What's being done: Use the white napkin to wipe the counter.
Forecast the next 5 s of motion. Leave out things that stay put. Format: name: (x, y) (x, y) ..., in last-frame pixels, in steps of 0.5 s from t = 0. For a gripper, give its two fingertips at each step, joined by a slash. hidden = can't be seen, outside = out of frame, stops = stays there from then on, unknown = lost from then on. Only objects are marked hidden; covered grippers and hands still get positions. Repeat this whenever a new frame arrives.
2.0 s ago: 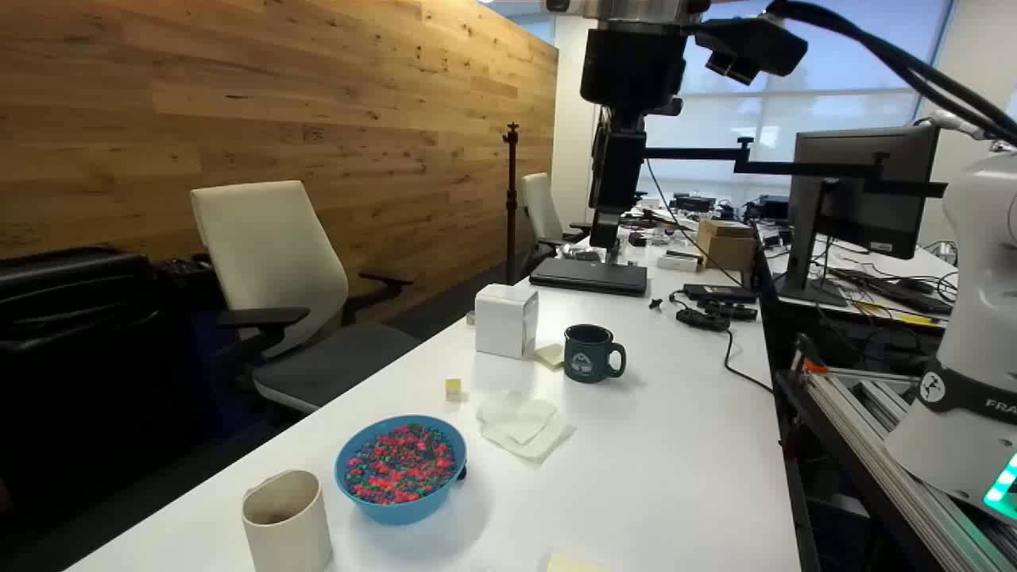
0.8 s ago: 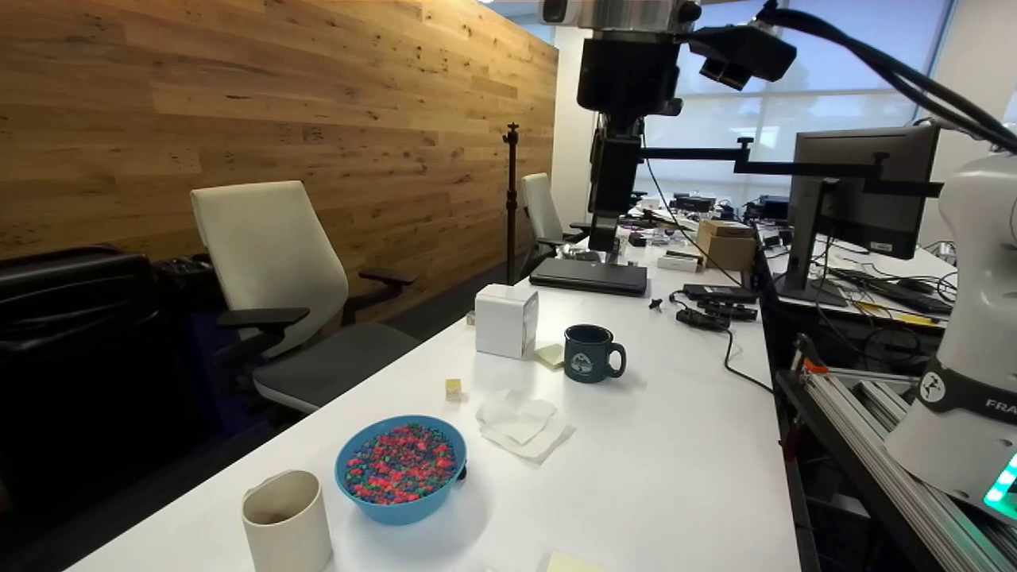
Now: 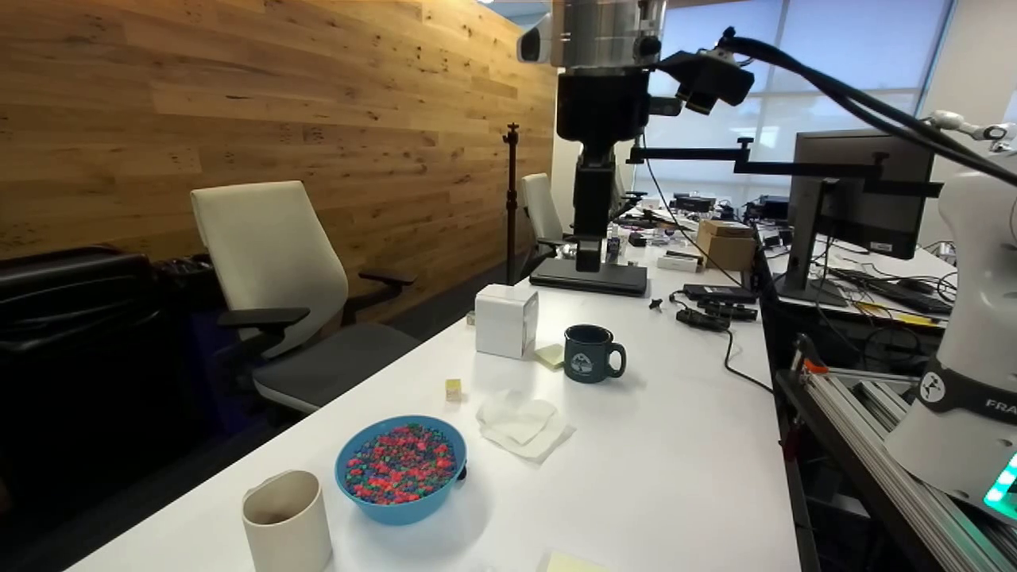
gripper: (588, 231)/(583, 266) (599, 235)/(591, 267) (567, 234)/(544, 260) (532, 233)/(497, 252) (529, 225)/(491, 241) (542, 228)/(505, 245) (559, 256)/(524, 275) (575, 274)/(543, 295) (580, 279)/(549, 301) (602, 318)/(573, 342) (607, 351)/(580, 378)

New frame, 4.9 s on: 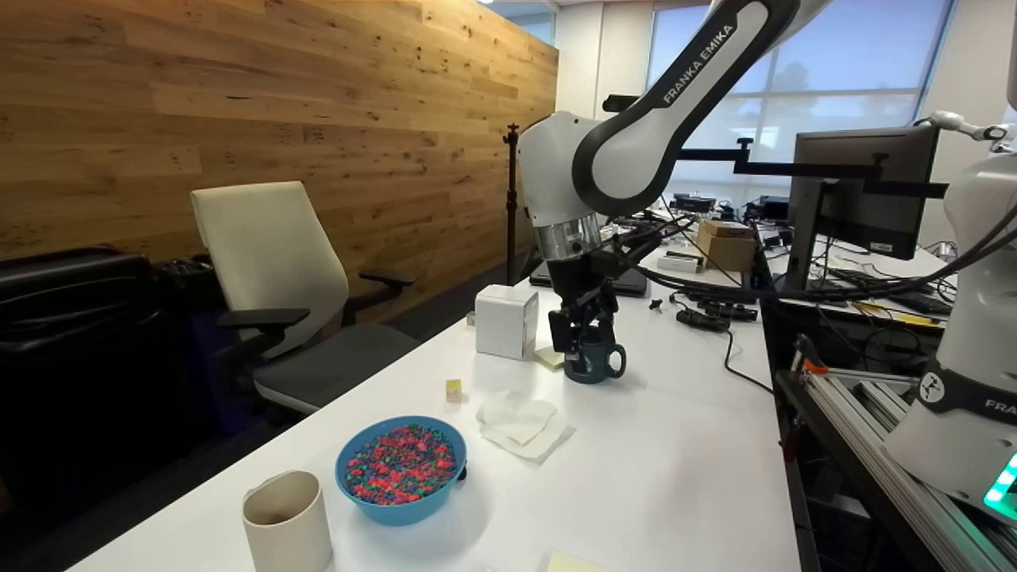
gripper: (607, 342)/(580, 369) (605, 368)/(578, 394) (583, 373)/(559, 396) (560, 377)/(537, 396) (556, 378)/(533, 397) (529, 380)/(499, 394) (500, 372)/(467, 382) (499, 361)/(465, 371) (520, 358)/(487, 371) (530, 364)/(499, 381) (531, 383)/(501, 402)

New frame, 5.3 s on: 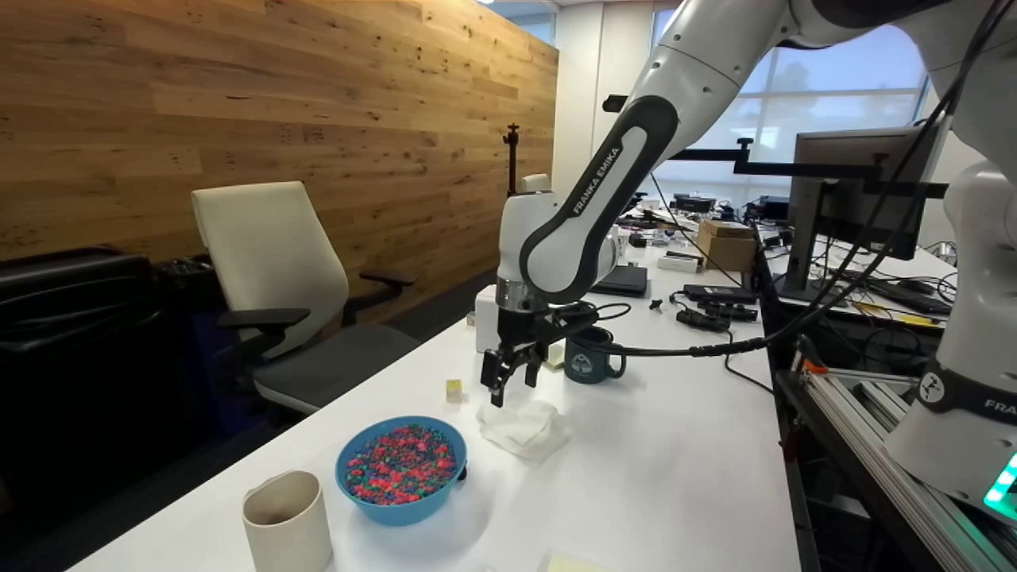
gripper: (529, 385)/(498, 403) (523, 378)/(492, 395) (531, 378)/(501, 395) (541, 387)/(514, 407) (549, 408)/(527, 431) (555, 426)/(538, 451) (554, 434)/(544, 450) (555, 438)/(546, 451) (555, 435)/(544, 452) (551, 441)/(545, 449) (534, 439)/(534, 439)

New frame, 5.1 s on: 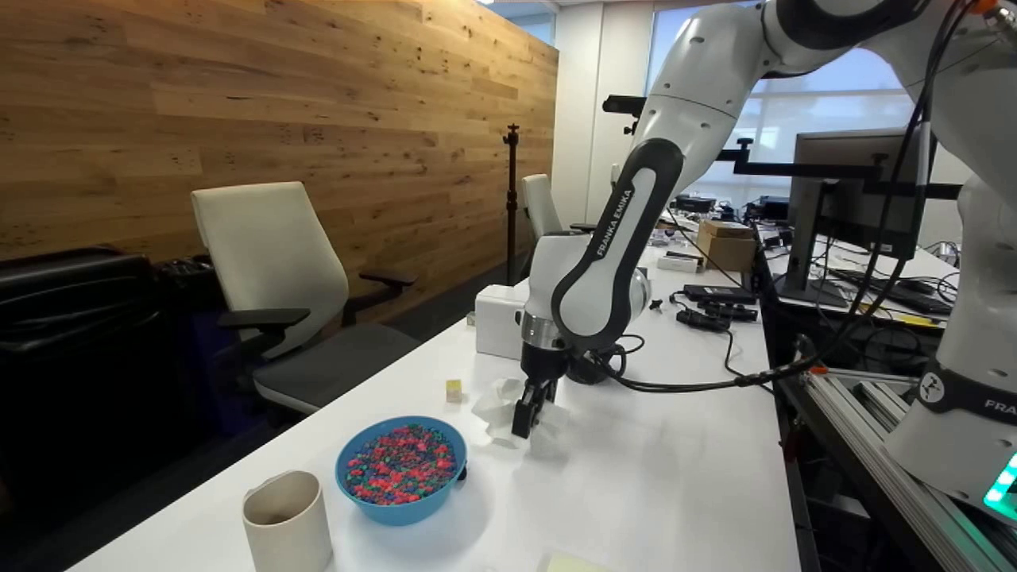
white napkin: (513, 411) (530, 417) (547, 422) (574, 425) (584, 421) (548, 418) (535, 413) (519, 396) (539, 396) (557, 410) (567, 408)
gripper: (531, 434)/(531, 434) (531, 422)/(531, 422) (538, 429)/(538, 429) (602, 448)/(602, 448) (611, 436)/(611, 436) (563, 432)/(563, 432) (551, 432)/(551, 432) (523, 411)/(523, 411) (541, 413)/(541, 413) (566, 433)/(566, 433) (581, 423)/(581, 423)

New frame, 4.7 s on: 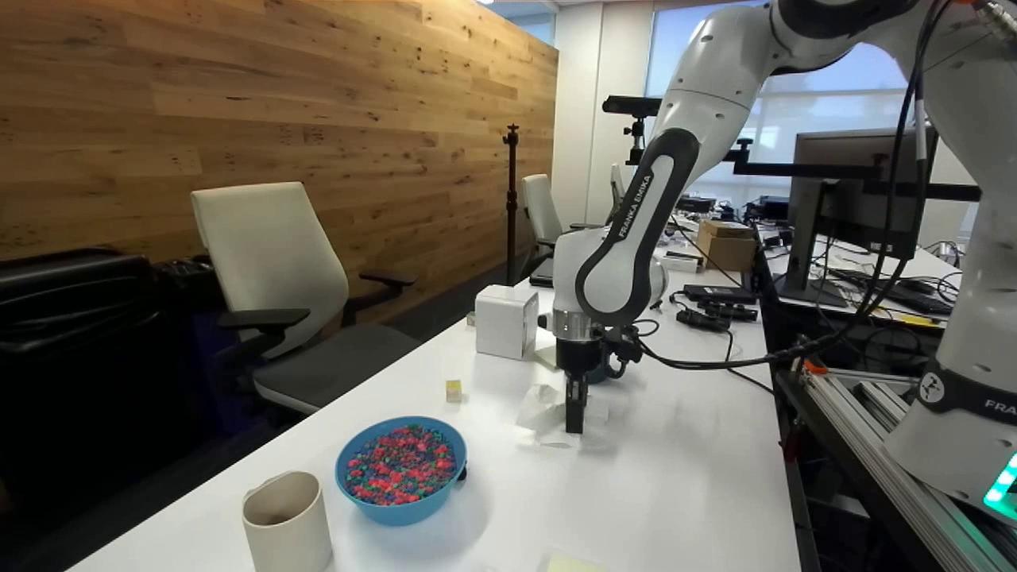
white napkin: (563, 415) (559, 406) (537, 400) (539, 393) (559, 382) (582, 384) (602, 384) (620, 384) (627, 388) (631, 411) (624, 451)
gripper: (576, 433)/(576, 433) (576, 420)/(576, 420) (544, 417)/(544, 417) (543, 411)/(543, 411) (566, 396)/(566, 396) (587, 392)/(587, 392) (618, 387)/(618, 387) (644, 391)/(644, 391) (643, 391)/(643, 391) (646, 420)/(646, 420) (640, 466)/(640, 466)

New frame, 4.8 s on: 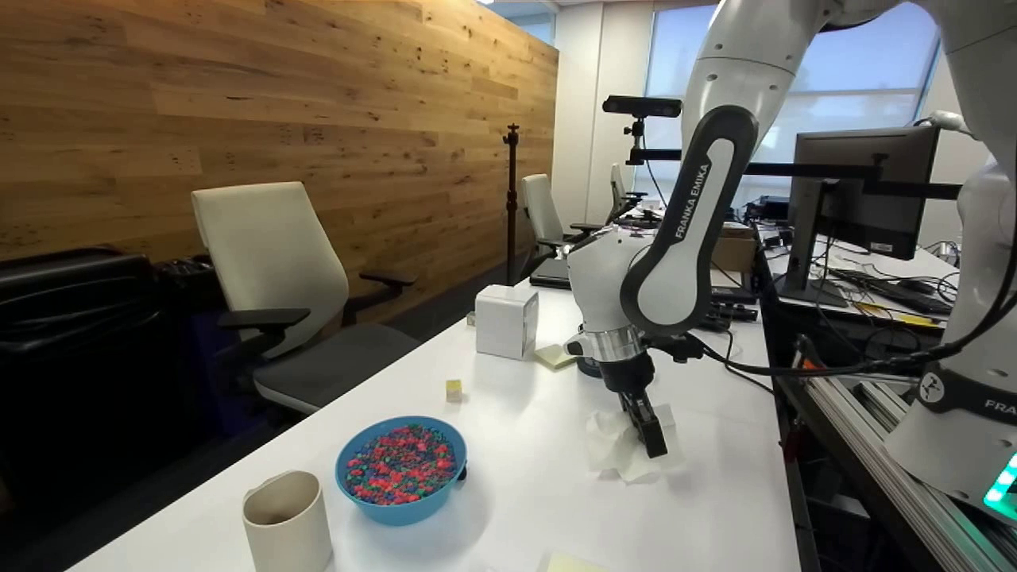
white napkin: (636, 443) (607, 463) (587, 445) (567, 424) (589, 427) (614, 432) (632, 439) (603, 438) (577, 435) (574, 423) (572, 411)
gripper: (648, 450)/(648, 450) (622, 478)/(622, 478) (594, 472)/(594, 472) (573, 445)/(573, 445) (589, 428)/(589, 428) (625, 439)/(625, 439) (648, 449)/(648, 449) (631, 461)/(631, 461) (586, 450)/(586, 450) (570, 433)/(570, 433) (583, 427)/(583, 427)

